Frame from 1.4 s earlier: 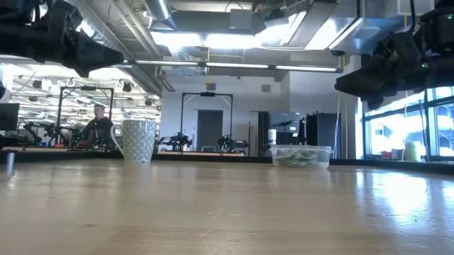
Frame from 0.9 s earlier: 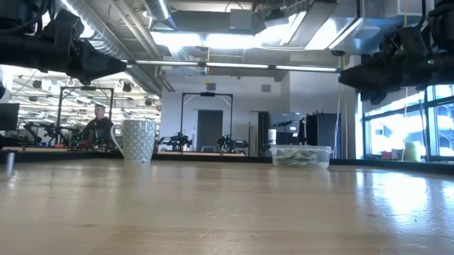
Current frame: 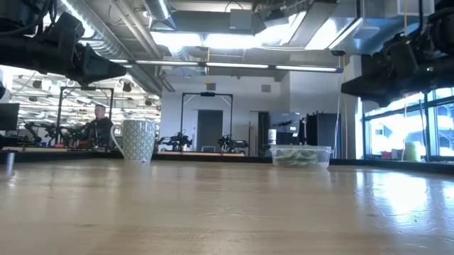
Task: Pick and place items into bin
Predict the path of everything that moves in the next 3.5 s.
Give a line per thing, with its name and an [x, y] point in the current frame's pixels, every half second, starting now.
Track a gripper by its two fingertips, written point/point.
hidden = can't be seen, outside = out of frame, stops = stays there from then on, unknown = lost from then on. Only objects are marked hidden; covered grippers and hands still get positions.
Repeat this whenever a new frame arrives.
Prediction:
robot's right gripper: [340, 89]/[340, 93] [345, 73]/[345, 77] [345, 75]/[345, 80] stops

